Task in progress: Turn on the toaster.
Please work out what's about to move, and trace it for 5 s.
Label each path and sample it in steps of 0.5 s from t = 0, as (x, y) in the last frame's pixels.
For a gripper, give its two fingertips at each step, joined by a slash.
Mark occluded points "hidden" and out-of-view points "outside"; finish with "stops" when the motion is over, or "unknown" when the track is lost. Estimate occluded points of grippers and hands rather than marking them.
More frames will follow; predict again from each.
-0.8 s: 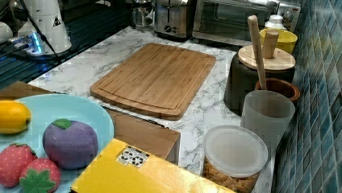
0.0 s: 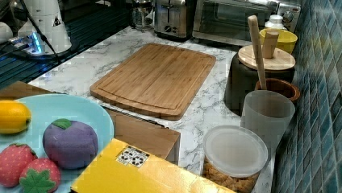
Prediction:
black toaster lever: (168, 6) (168, 6) (168, 6) (168, 6) (168, 6) (168, 6) (168, 6) (168, 7) (168, 9) (168, 14) (168, 20)
robot gripper: outside outside outside outside outside outside outside outside (166, 7)/(169, 8) (166, 11)/(169, 12) (166, 18)/(170, 19)

